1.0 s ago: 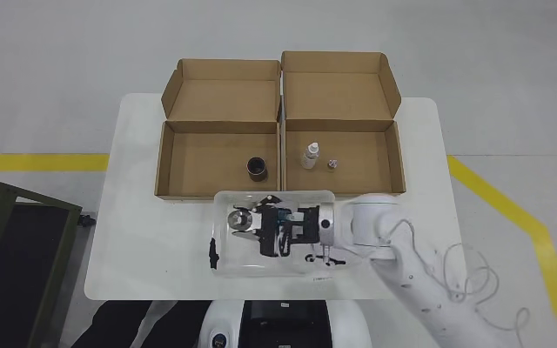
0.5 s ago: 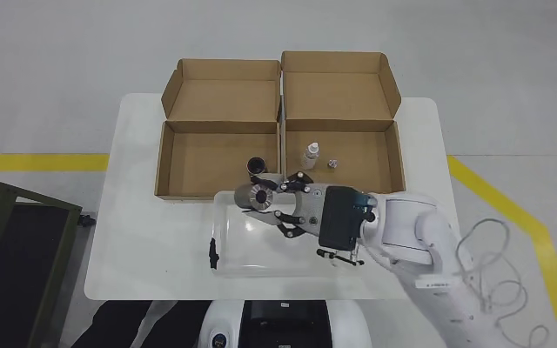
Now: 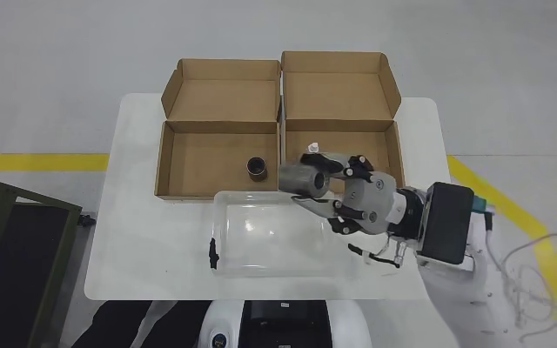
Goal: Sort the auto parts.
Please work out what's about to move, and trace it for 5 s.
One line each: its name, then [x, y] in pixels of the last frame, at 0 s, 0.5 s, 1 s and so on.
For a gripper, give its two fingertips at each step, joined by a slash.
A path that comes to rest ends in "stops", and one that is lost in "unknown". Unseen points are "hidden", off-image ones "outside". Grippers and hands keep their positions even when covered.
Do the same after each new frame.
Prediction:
silver metal cylindrical part: [303, 180] [292, 180] [259, 179] [237, 169] [217, 188] [216, 185] [216, 184] [219, 178] [225, 170] [227, 167] [230, 167]
robot's right gripper: [295, 195]/[305, 159] [298, 198]/[306, 161] [249, 193]/[254, 163] [222, 189]/[225, 165] [207, 198]/[211, 179] [206, 192]/[211, 172] [206, 192]/[211, 172] [209, 188]/[215, 169] [215, 173]/[222, 157] [217, 170]/[225, 156] [221, 168]/[228, 155]

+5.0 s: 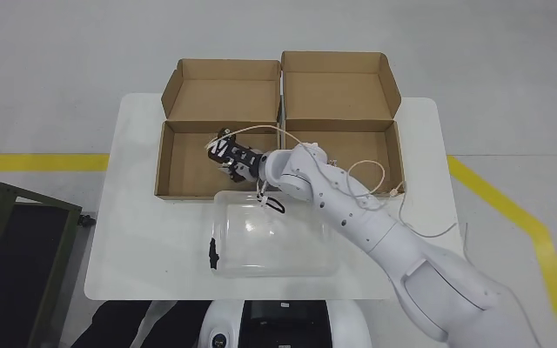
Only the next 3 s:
robot's right gripper: [221, 168]/[228, 155] [221, 167]/[228, 154] [217, 172]/[229, 151] [199, 175]/[216, 138] [213, 189]/[239, 131] [265, 184]/[300, 128] [324, 187]/[373, 144]

